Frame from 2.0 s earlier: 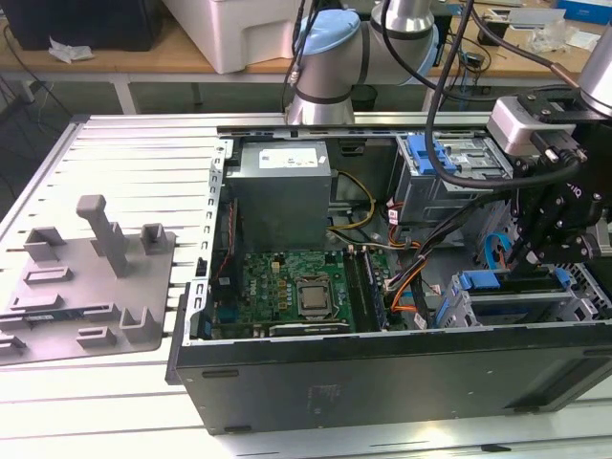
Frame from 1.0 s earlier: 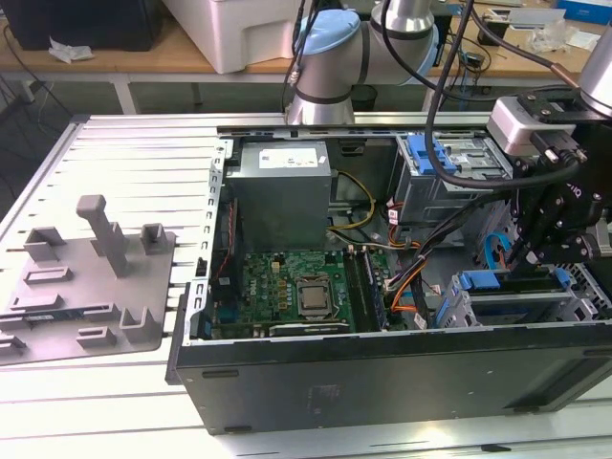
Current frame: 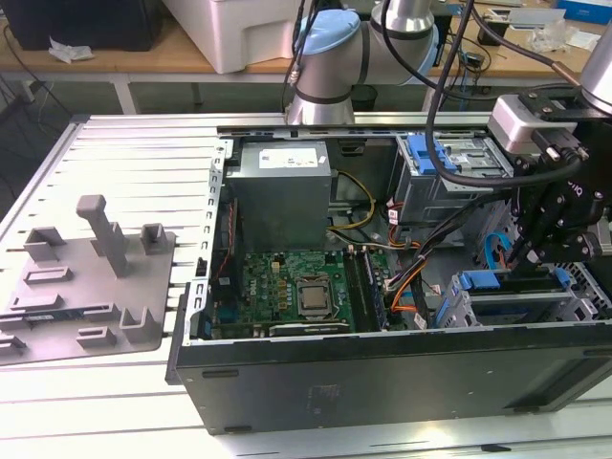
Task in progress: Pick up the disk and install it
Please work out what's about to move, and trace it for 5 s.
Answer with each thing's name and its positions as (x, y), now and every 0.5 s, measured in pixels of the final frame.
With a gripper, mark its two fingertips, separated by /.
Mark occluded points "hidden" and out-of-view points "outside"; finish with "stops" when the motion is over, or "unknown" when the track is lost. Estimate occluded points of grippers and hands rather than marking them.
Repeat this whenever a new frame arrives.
gripper: (518, 263)/(521, 268) (519, 264)/(521, 269) (518, 265)/(521, 270) (517, 266)/(520, 271) (517, 267)/(519, 272) (516, 268)/(519, 273) (516, 268)/(519, 273) (514, 265)/(520, 276) (511, 258)/(525, 283) (510, 256)/(526, 285) (508, 247)/(525, 276)

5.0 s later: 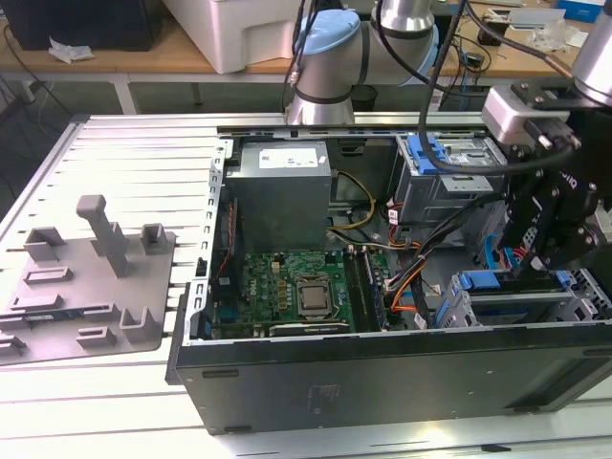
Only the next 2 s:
gripper: (508, 247)/(525, 276) (501, 238)/(518, 267) (497, 243)/(507, 260) (490, 253)/(490, 253) (480, 255)/(481, 255)

